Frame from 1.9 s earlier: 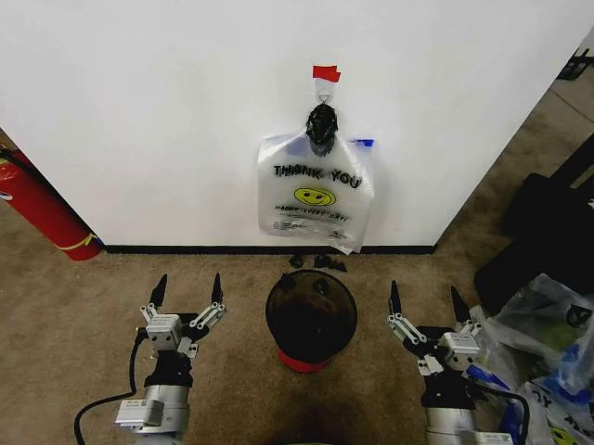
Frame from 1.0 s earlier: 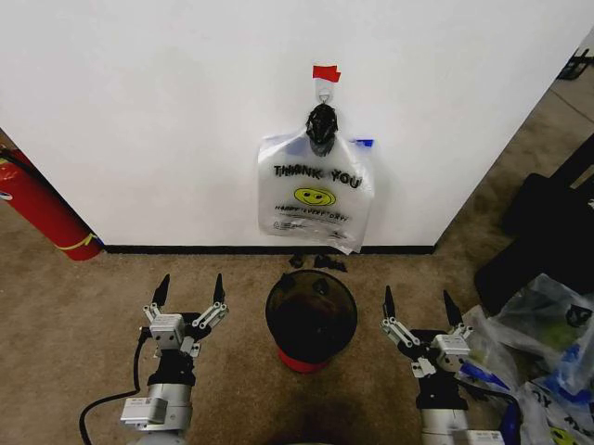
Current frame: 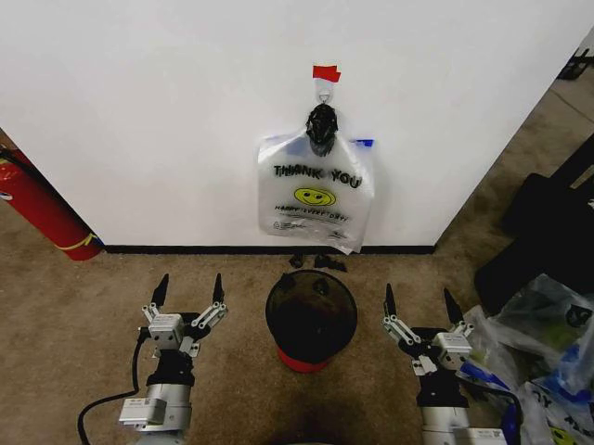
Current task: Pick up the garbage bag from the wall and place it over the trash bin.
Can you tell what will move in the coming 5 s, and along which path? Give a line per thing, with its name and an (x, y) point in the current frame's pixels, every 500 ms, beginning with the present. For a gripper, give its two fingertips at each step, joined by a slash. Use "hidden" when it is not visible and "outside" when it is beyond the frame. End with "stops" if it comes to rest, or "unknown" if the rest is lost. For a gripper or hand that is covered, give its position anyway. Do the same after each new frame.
translucent garbage bag with blue handles: (316, 190) (316, 190) (316, 190) (316, 190) (316, 190) (316, 190) (316, 190) (317, 189) (320, 189) (325, 194) (329, 202)
robot's left gripper: (169, 276)/(218, 275) (168, 276)/(217, 275) (170, 274)/(218, 274) (161, 278)/(210, 276) (155, 284)/(204, 280) (156, 284)/(205, 280) (157, 284)/(206, 281) (155, 284)/(204, 280) (156, 284)/(205, 280) (160, 283)/(209, 279) (165, 283)/(214, 279)
robot's right gripper: (443, 291)/(393, 288) (442, 290)/(393, 288) (417, 262)/(379, 262) (360, 205)/(329, 209) (334, 152)/(305, 154) (330, 138)/(307, 135) (328, 133)/(315, 131) (326, 131)/(326, 131) (335, 149)/(335, 149) (344, 192)/(343, 192) (354, 230)/(354, 230)

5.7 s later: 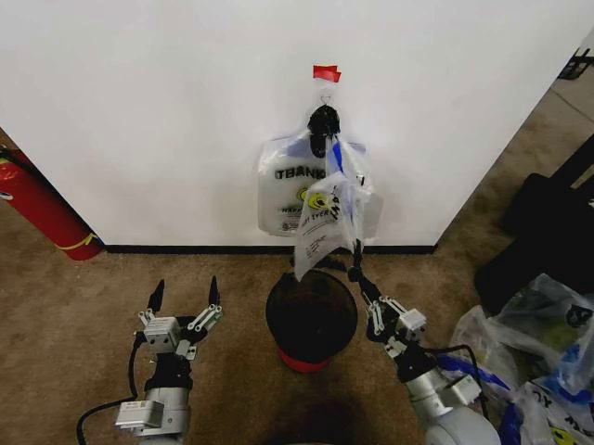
translucent garbage bag with blue handles: (336, 212) (341, 215) (345, 218) (350, 221) (345, 214) (341, 209) (344, 213) (335, 209) (324, 204) (319, 201) (318, 201)
robot's left gripper: (165, 281)/(213, 278) (166, 282)/(214, 278) (172, 282)/(218, 279) (175, 283)/(220, 280) (178, 278)/(223, 275) (205, 245)/(248, 246) (202, 253)/(243, 251) (202, 260)/(243, 257) (201, 263)/(242, 259) (194, 264)/(235, 259) (194, 265)/(234, 260)
robot's right gripper: (361, 279)/(361, 279) (376, 306)/(376, 306) (382, 321)/(382, 321) (378, 310)/(378, 310) (377, 250)/(377, 251) (388, 248)/(388, 248) (410, 264)/(399, 270) (422, 244)/(389, 262) (352, 222)/(320, 243) (312, 206)/(279, 215) (332, 199)/(300, 200)

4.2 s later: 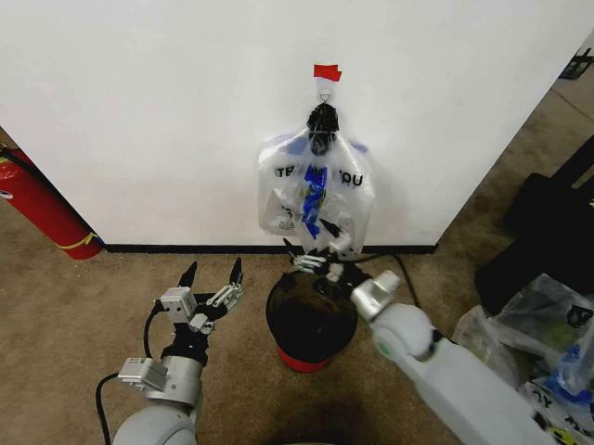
robot's left gripper: (198, 264)/(238, 260) (194, 264)/(235, 260) (194, 266)/(234, 262) (197, 266)/(237, 261) (194, 266)/(235, 261) (198, 261)/(239, 257) (251, 234)/(291, 237) (306, 203)/(342, 214) (314, 196)/(347, 209) (310, 199)/(338, 210) (319, 204)/(329, 208)
robot's right gripper: (322, 222)/(291, 240) (318, 200)/(286, 205) (338, 200)/(306, 200) (340, 204)/(319, 206) (332, 205)/(329, 206) (343, 196)/(343, 196) (364, 212)/(364, 212) (369, 216)/(369, 216) (379, 215)/(379, 215) stops

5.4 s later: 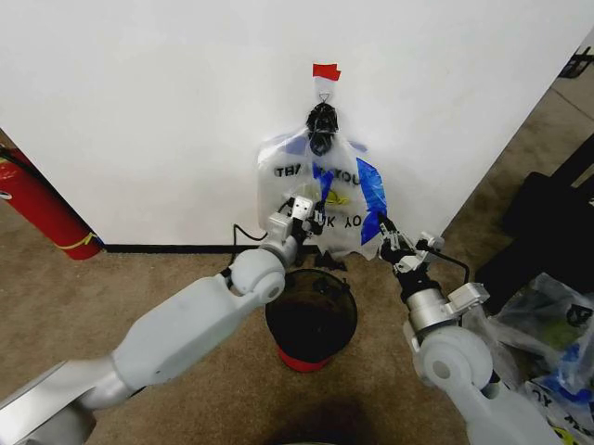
translucent garbage bag with blue handles: (330, 197) (324, 197) (317, 205) (311, 213) (308, 219) (304, 226) (307, 237) (314, 251) (319, 265) (315, 279) (310, 293)
robot's left gripper: (324, 202)/(324, 202) (277, 180)/(277, 180) (271, 211)/(271, 211) (269, 243)/(269, 243) (246, 228)/(247, 228) (211, 207)/(211, 207) (214, 204)/(214, 204) (242, 233)/(242, 233) (258, 252)/(258, 252) (258, 272)/(258, 272) (254, 292)/(254, 292)
robot's right gripper: (381, 214)/(381, 214) (384, 218)/(384, 218) (383, 232)/(382, 232) (380, 247)/(380, 247) (404, 218)/(403, 218) (402, 208)/(401, 208) (413, 203)/(413, 203) (404, 214)/(404, 214) (376, 245)/(375, 245) (360, 273)/(360, 273) (354, 300)/(354, 300)

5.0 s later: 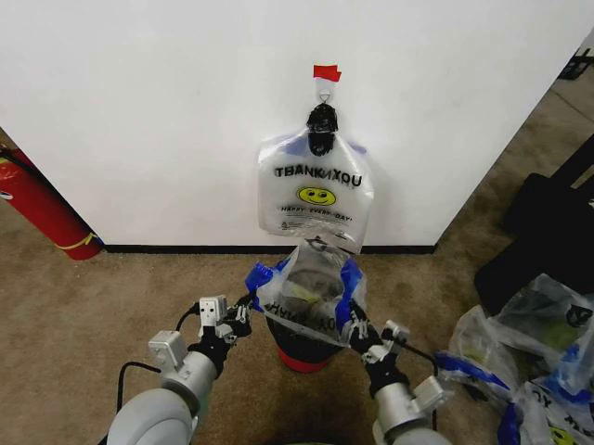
translucent garbage bag with blue handles: (310, 293) (311, 302) (311, 312) (311, 323) (311, 333) (312, 335) (312, 339) (310, 343) stops
robot's left gripper: (254, 292)/(254, 292) (263, 311)/(263, 311) (257, 338)/(257, 338) (252, 353)/(252, 353) (249, 350)/(249, 350) (253, 347)/(256, 347) (230, 357)/(262, 361) (219, 343)/(262, 346) (219, 281)/(259, 286) (268, 256)/(299, 267) (286, 265)/(308, 283)
robot's right gripper: (354, 300)/(354, 300) (367, 311)/(367, 311) (375, 343)/(374, 343) (385, 354)/(385, 354) (380, 333)/(380, 333) (376, 329)/(376, 329) (395, 330)/(379, 331) (434, 338)/(400, 345) (450, 310)/(414, 317) (476, 313)/(431, 313) (489, 310)/(441, 308)

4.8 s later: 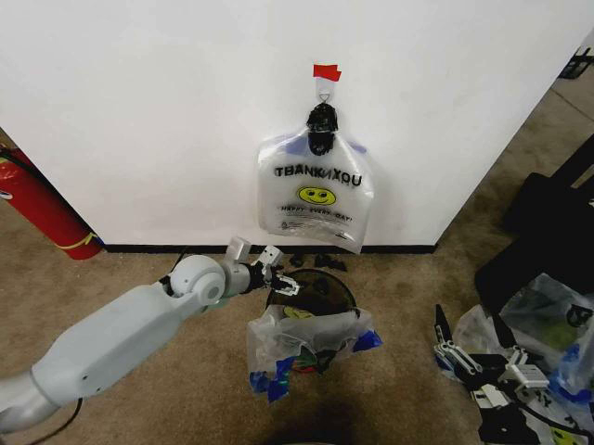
translucent garbage bag with blue handles: (308, 345) (308, 345) (309, 348) (337, 339) (334, 316) (326, 317) (326, 329) stops
black mesh trash bin with red base: (311, 320) (311, 320) (312, 322) (322, 313) (308, 299) (297, 311) (297, 322) stops
robot's left gripper: (285, 266)/(309, 279) (295, 265)/(313, 284) (310, 273)/(317, 281) (309, 270)/(310, 271) (277, 264)/(278, 264) (259, 288)/(260, 288) (261, 300)/(262, 300) (254, 292)/(266, 291) (275, 260)/(309, 275) (331, 274)/(363, 305) (348, 288)/(375, 320)
robot's right gripper: (491, 312)/(443, 310) (487, 310)/(440, 308) (484, 306)/(437, 304) (479, 308)/(433, 306) (476, 308)/(431, 304) (471, 308)/(428, 304) (469, 316)/(426, 311) (468, 314)/(425, 309) (495, 309)/(450, 298) (514, 316)/(468, 300) (512, 318)/(466, 303)

